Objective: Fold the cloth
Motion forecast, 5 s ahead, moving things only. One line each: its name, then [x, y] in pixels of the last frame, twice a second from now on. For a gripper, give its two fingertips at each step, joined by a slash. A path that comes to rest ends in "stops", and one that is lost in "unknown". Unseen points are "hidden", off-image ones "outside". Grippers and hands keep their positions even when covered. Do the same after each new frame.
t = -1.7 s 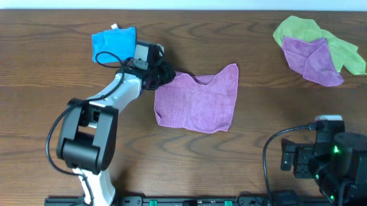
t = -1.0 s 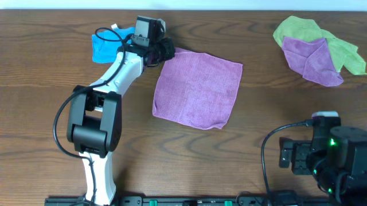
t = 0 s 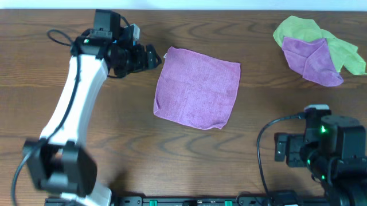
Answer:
robot's left gripper: [139, 65]/[161, 60] [123, 112]/[148, 110] [140, 108]/[160, 102] [146, 106]/[164, 99] [147, 105]/[166, 98] [154, 107]/[170, 100] [153, 109]/[167, 103] [151, 106]/[166, 100] [153, 109]/[167, 103] [154, 108]/[169, 102] [163, 107]/[164, 106]
robot's right gripper: [275, 136]/[312, 136] [273, 172]/[309, 168] [237, 139]/[260, 138] [221, 129]/[236, 135] [221, 129]/[235, 135] [219, 124]/[233, 132] [218, 121]/[231, 130] [219, 119]/[230, 128] [218, 117]/[228, 125] [214, 116]/[223, 125] [219, 122]/[219, 122]

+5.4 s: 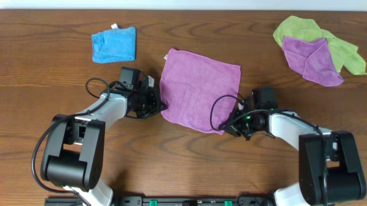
purple cloth: [200, 90] [207, 96] [211, 97] [209, 89] [206, 81] [206, 78] [206, 74] stops
robot's left gripper: [168, 108]/[168, 108] [179, 114]/[179, 114] [194, 118]/[195, 118] [186, 104]/[186, 104] [173, 82]/[173, 82] [175, 73]/[175, 72] [177, 58]/[177, 58] [175, 59]/[175, 59] [175, 53]/[175, 52] [171, 61]/[177, 58] [163, 64]/[177, 56]
robot's right gripper: [220, 129]/[220, 129] [235, 124]/[235, 124] [239, 118]/[239, 118] [241, 101]/[241, 101] [240, 86]/[240, 86] [239, 79]/[239, 79] [239, 68]/[239, 68] [239, 66]/[239, 66] [240, 64]/[240, 64] [239, 68]/[243, 71] [236, 66]/[252, 78]

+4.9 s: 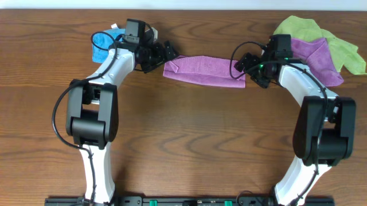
robot's left gripper: [162, 64]/[179, 56] [170, 57]/[170, 57] [174, 52]/[174, 52] [182, 53]/[182, 53] [177, 61]/[177, 62] [178, 61]/[179, 61] [180, 60]/[181, 60] [180, 66]/[180, 66] [178, 70]/[178, 71] [177, 61]/[178, 62] [179, 65]/[179, 65]
robot's right gripper: [236, 65]/[252, 77] [249, 69]/[249, 69] [250, 77]/[250, 77] [261, 85]/[261, 85] [263, 88]/[263, 88] stops

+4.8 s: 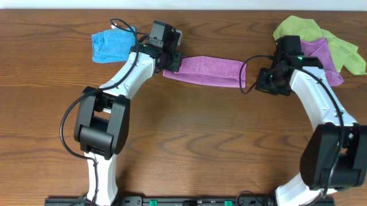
purple cloth: [205, 72] [205, 72] [205, 72] [205, 72] [205, 71] [204, 71] [197, 67] [190, 69] [189, 69] [187, 69] [184, 69]
robot's left gripper: [178, 62]/[179, 62] [179, 69]/[179, 69] [179, 69]/[179, 69] [179, 69]/[179, 69] [179, 69]/[179, 69] [179, 70]/[179, 70] [179, 70]/[179, 70] [179, 71]/[180, 71] [180, 70]/[180, 70] [161, 52]/[162, 52] [151, 53]/[152, 53]
robot's right gripper: [263, 88]/[263, 88] [264, 86]/[264, 86] [246, 70]/[263, 76] [234, 73]/[245, 81] [233, 72]/[238, 76] [233, 73]/[233, 73] [216, 56]/[216, 56] [200, 65]/[200, 65] [202, 65]/[202, 65] [195, 66]/[195, 66] [186, 62]/[186, 62]

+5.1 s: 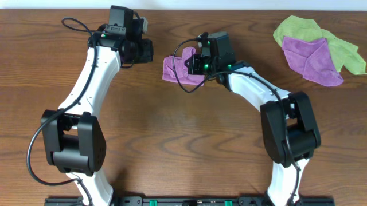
purple cloth: [183, 69] [180, 69] [181, 69] [181, 69] [181, 69] [181, 69] [181, 69] [182, 69] [191, 69] [190, 61] [167, 46]
robot's left gripper: [151, 53]/[152, 53] [151, 53]/[152, 53] [150, 51]/[151, 51] [147, 64]/[165, 61] [157, 62]/[172, 59] [156, 72]/[169, 69] [154, 71]/[168, 68] [162, 69]/[173, 66] [176, 75]/[177, 75] [177, 69]/[178, 69] [161, 44]/[161, 44]
robot's right gripper: [185, 63]/[185, 63] [172, 64]/[185, 65] [173, 53]/[192, 58] [224, 52]/[250, 54] [284, 53]/[316, 55] [285, 57]/[316, 59] [283, 57]/[314, 58] [282, 56]/[313, 58] [281, 55]/[311, 57] stops

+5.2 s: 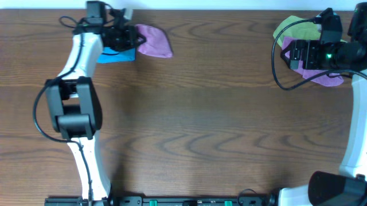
purple cloth: [153, 41] [141, 34] [129, 36] [121, 40] [112, 43] [110, 49] stops
robot's left gripper: [144, 41]/[144, 40] [134, 33]/[135, 33] [120, 34]/[120, 34] [111, 41]/[112, 40] [92, 44]/[103, 42] [82, 53]/[104, 47] [77, 54]/[103, 47] [105, 76]/[106, 75] stops

